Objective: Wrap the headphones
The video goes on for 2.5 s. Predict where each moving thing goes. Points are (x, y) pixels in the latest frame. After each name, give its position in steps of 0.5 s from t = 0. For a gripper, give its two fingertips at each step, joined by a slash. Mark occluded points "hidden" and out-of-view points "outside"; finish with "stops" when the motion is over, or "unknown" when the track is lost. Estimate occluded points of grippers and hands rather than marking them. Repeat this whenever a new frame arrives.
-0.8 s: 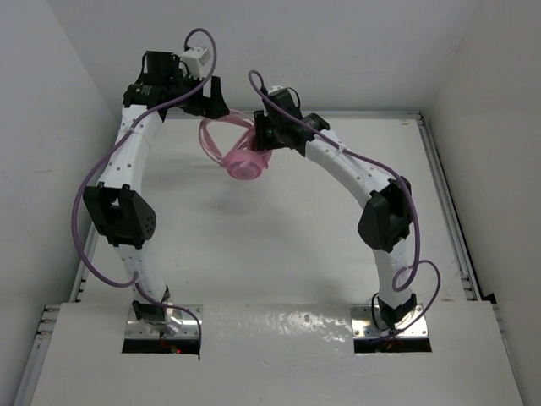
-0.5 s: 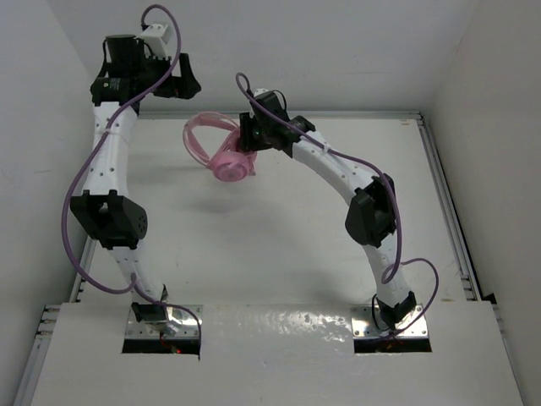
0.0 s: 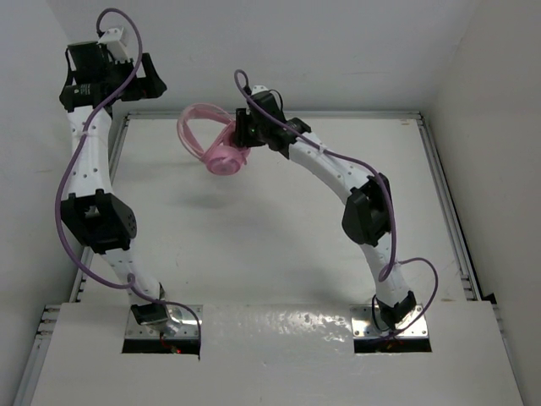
pink headphones: (215, 140) (262, 129) (280, 133) stops
robot's left gripper: (139, 88)/(167, 86) (146, 94)/(172, 92) (148, 98)/(174, 96) (149, 100)/(175, 99) (153, 141)/(178, 139) (154, 185)/(180, 182)
robot's right gripper: (236, 137)/(245, 137) (281, 131)/(289, 133) (291, 129)/(308, 134) (306, 119)/(332, 125) (364, 193)/(393, 202) (368, 218)/(396, 230)

